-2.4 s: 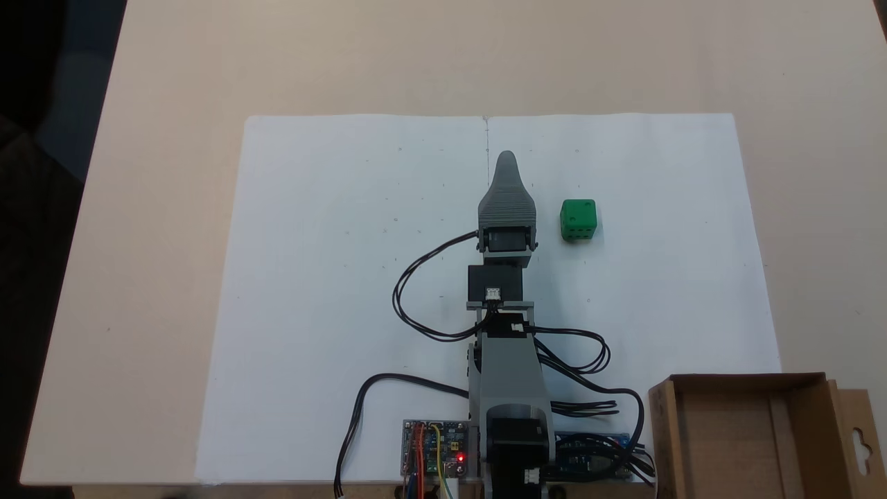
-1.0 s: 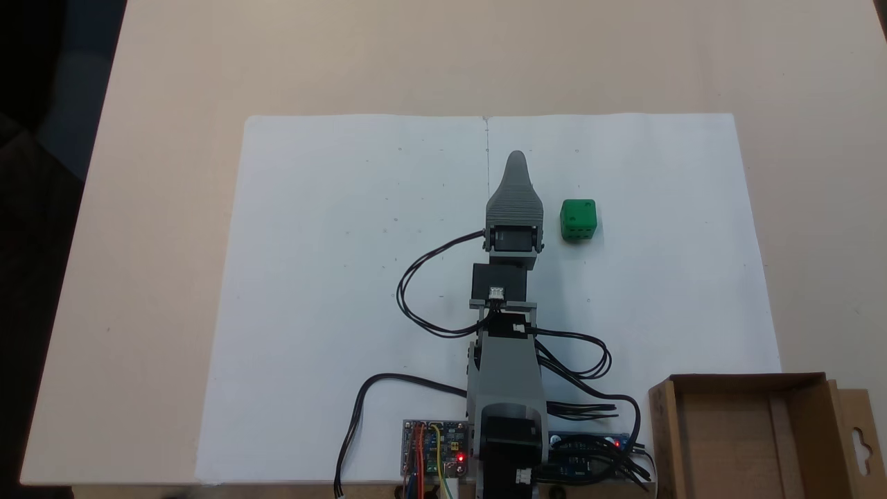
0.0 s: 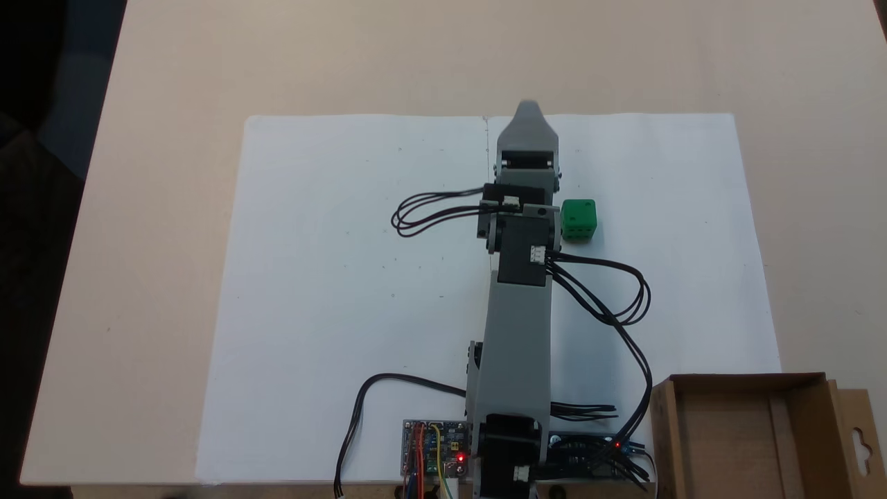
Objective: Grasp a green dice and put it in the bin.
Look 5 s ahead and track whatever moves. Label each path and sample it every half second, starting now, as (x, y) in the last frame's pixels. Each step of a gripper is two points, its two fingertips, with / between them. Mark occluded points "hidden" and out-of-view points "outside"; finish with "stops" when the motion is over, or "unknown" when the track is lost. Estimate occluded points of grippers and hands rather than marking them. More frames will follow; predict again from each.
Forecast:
gripper: (523, 90)/(518, 142) (562, 127)/(555, 179) (638, 151)/(626, 201) (655, 175)/(641, 223) (646, 163)/(641, 217) (641, 168)/(637, 222) (604, 208)/(602, 255) (595, 199)/(596, 248) (594, 170)/(598, 218) (575, 167)/(582, 213) (581, 169)/(577, 216)

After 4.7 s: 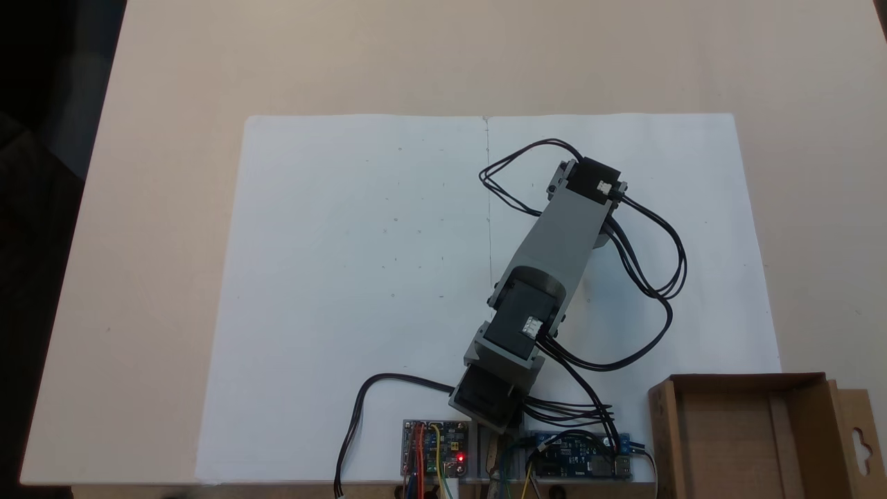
gripper: (575, 167)/(578, 214) (576, 177)/(572, 222) (580, 174)/(576, 219) (583, 177)/(580, 221) (582, 181)/(581, 224) (584, 192)/(584, 222) (588, 193)/(587, 218) (584, 185)/(584, 216) (578, 183)/(580, 214) (598, 188)/(598, 210) (680, 169)/(673, 194)

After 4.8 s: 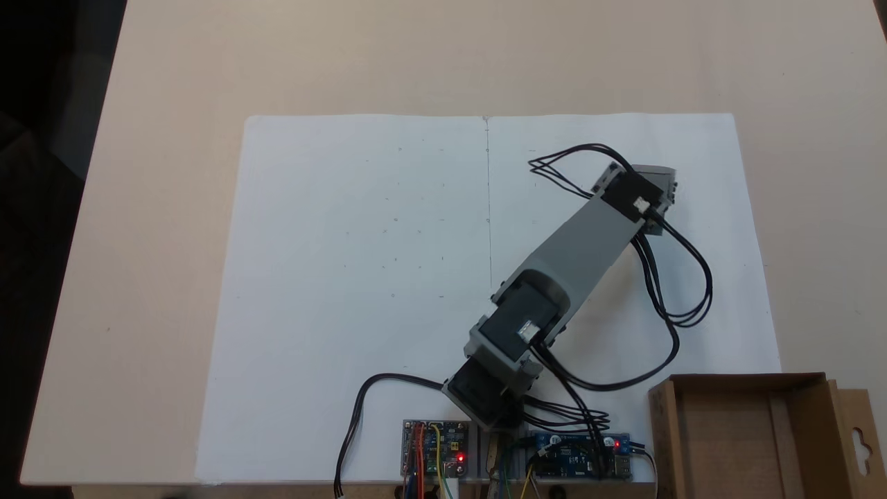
green dice: hidden hidden hidden hidden hidden (726, 446) (729, 461) (732, 477) stops
gripper: (650, 163)/(647, 187) (725, 197)/(709, 220) (875, 316)/(839, 323) (857, 439)/(821, 433) (814, 443)/(781, 436) (777, 435)/(746, 428) (825, 431)/(761, 420) outside/(883, 243) outside/(755, 33) (558, 57)/(541, 105) (507, 151)/(502, 191)

